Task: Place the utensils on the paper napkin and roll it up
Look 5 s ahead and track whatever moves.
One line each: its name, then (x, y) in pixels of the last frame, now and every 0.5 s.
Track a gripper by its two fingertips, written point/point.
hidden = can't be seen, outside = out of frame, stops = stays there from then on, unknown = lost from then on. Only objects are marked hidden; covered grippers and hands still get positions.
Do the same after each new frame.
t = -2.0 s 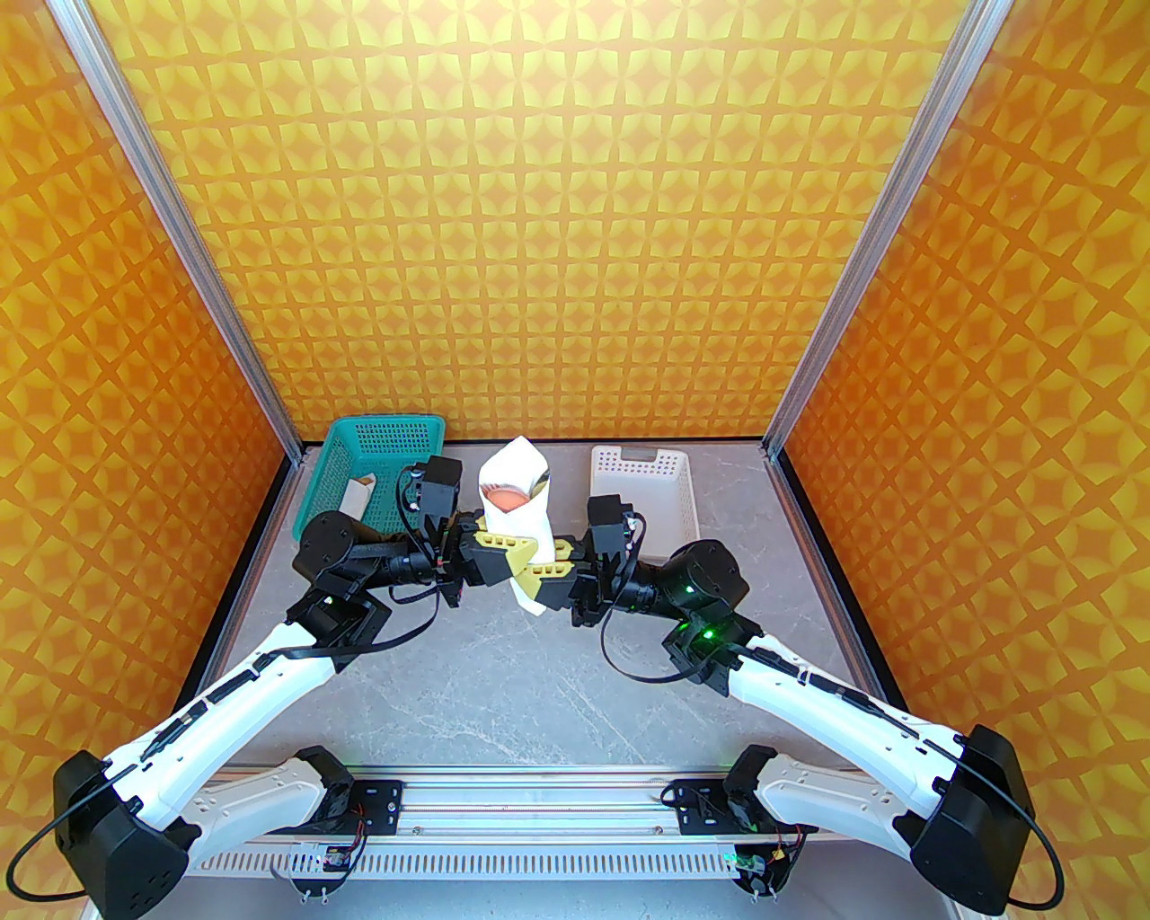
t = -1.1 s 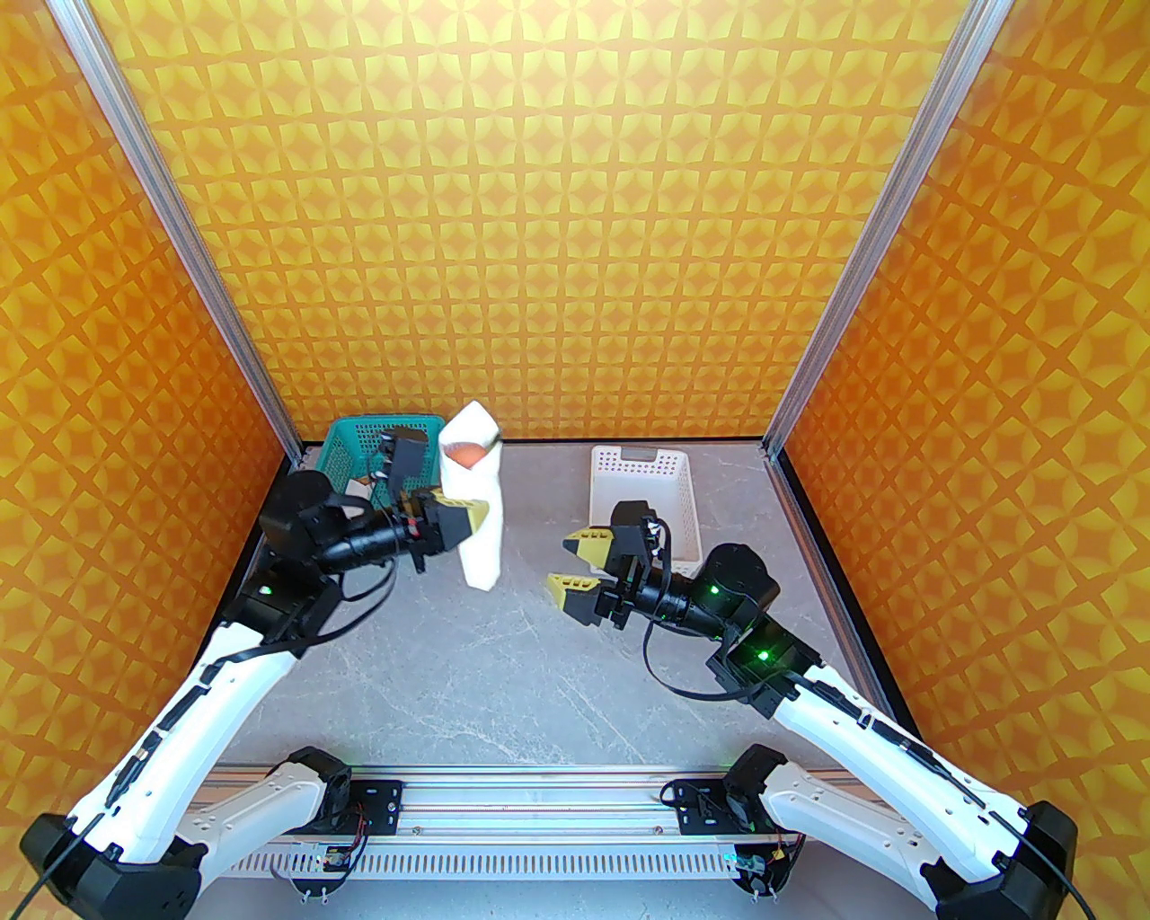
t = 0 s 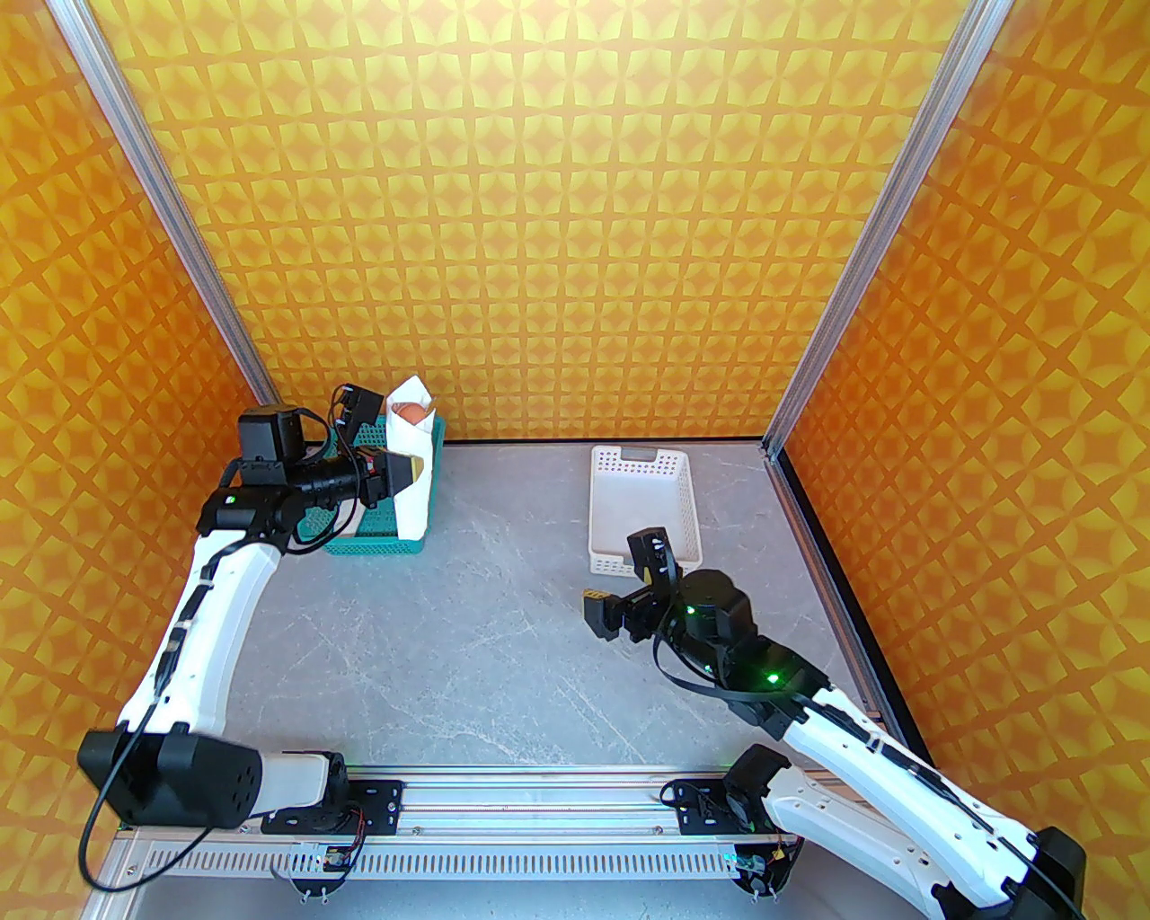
white napkin roll with utensils: (410, 456) (408, 452) (399, 448) (400, 453) (403, 463) (405, 480) (407, 493) (409, 498) stops
left gripper: (422, 462)/(420, 465) (419, 456)/(417, 459) (410, 450)/(408, 455) (409, 454)/(408, 459) (412, 461)/(410, 467) (414, 477)/(411, 482) (415, 490)/(411, 493) (416, 497)/(412, 500) (417, 501)/(413, 504) (418, 501)/(411, 505) (418, 502)/(402, 507)
right gripper: (584, 595)/(624, 561) (579, 602)/(621, 571) (576, 610)/(617, 579) (574, 614)/(613, 583) (569, 616)/(608, 586) stops

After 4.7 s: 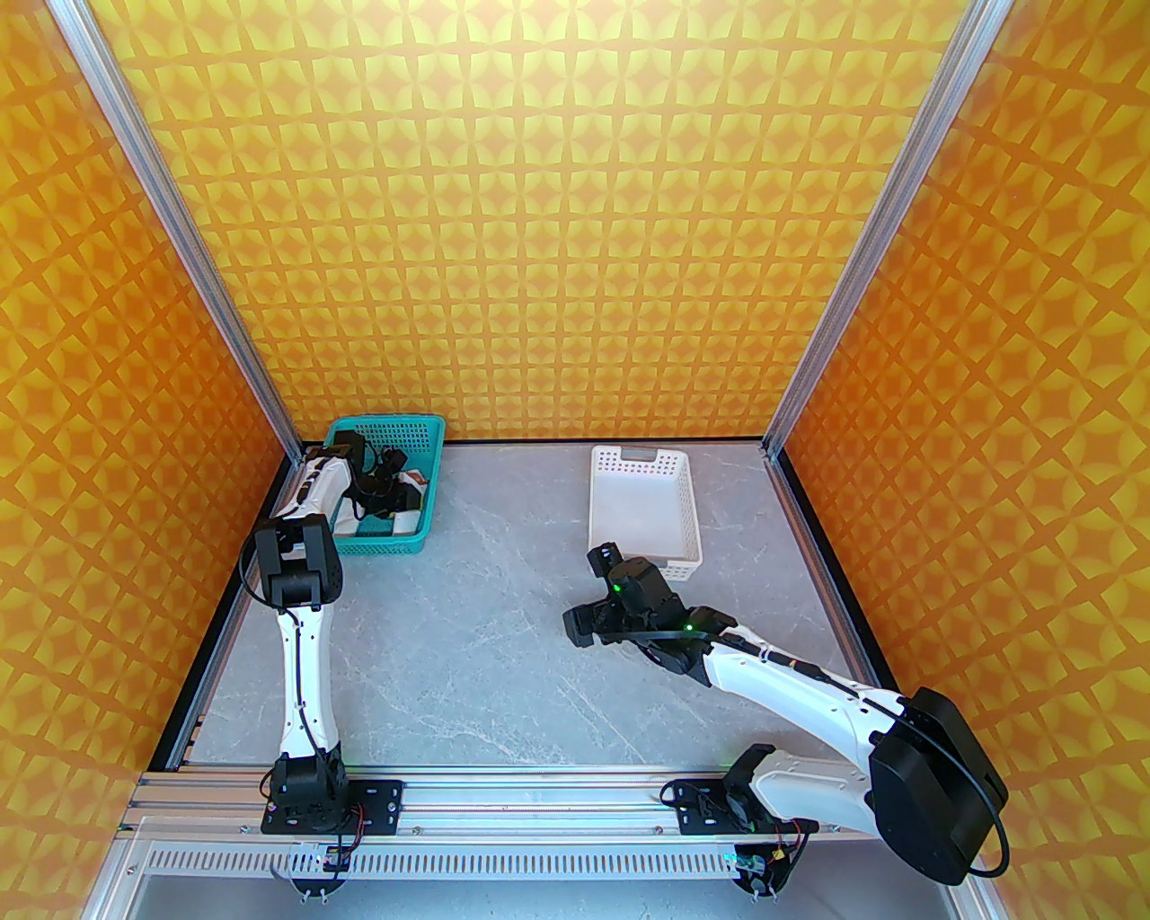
left gripper: (419, 501)/(410, 505) (417, 503)/(396, 508) (415, 503)/(385, 510) (413, 501)/(379, 510) (411, 491)/(376, 501) (401, 471)/(367, 483) (390, 462)/(359, 476) (377, 478)/(345, 492) (370, 519)/(329, 528) (370, 542)/(321, 551) (370, 559)/(314, 568)
right gripper: (564, 618)/(602, 589) (564, 618)/(602, 589) (564, 618)/(602, 589) (566, 618)/(604, 589) (566, 618)/(604, 589) (570, 615)/(607, 584) (582, 604)/(622, 573) (607, 604)/(650, 571) (615, 604)/(656, 571) (631, 595)/(675, 568) (647, 587)/(694, 568)

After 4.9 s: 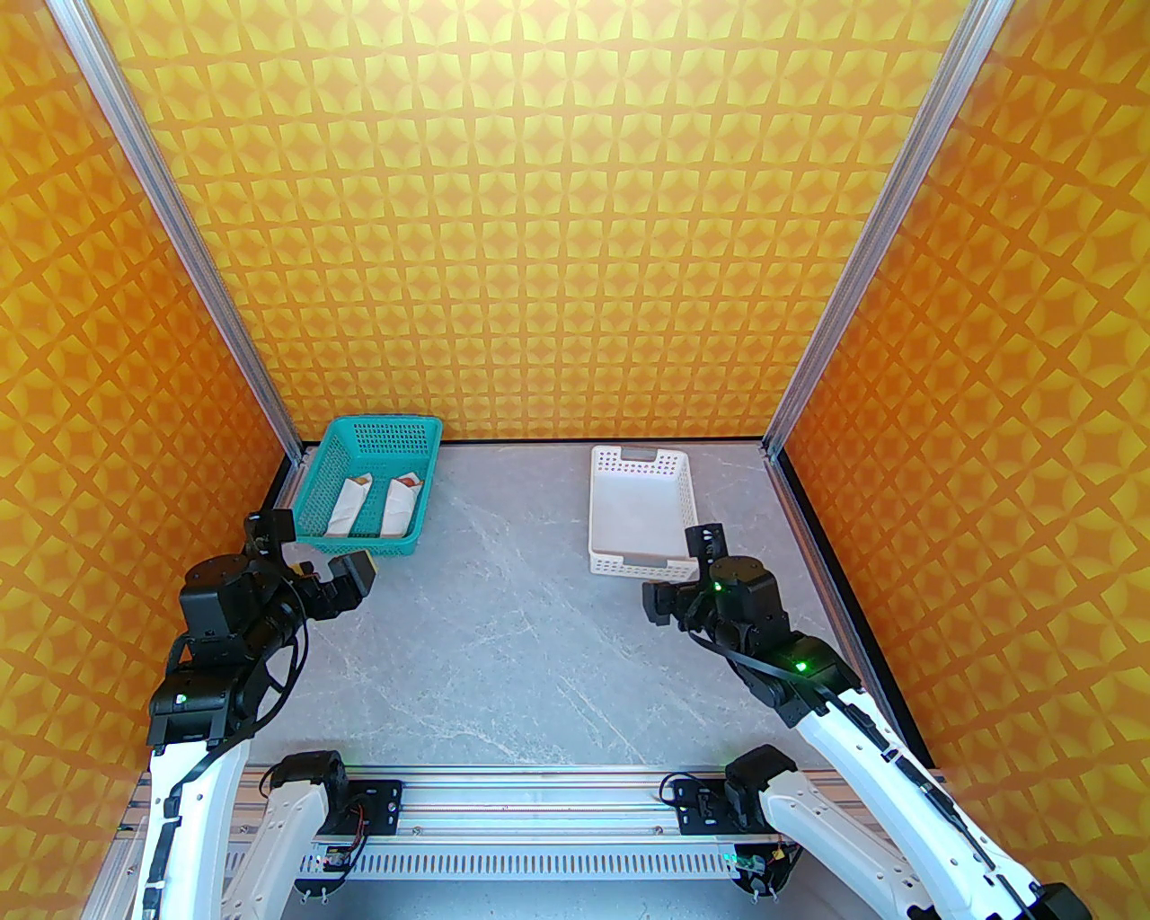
left gripper: (370, 561)/(314, 570) (371, 555)/(314, 564) (372, 549)/(314, 558) (371, 544)/(312, 556) (369, 553)/(312, 570) (368, 556)/(319, 573) (375, 551)/(331, 566) (383, 551)/(344, 565) stops
right gripper: (643, 588)/(690, 566) (664, 584)/(711, 574) (679, 577)/(726, 578) (669, 559)/(713, 562) (665, 548)/(708, 552) stops

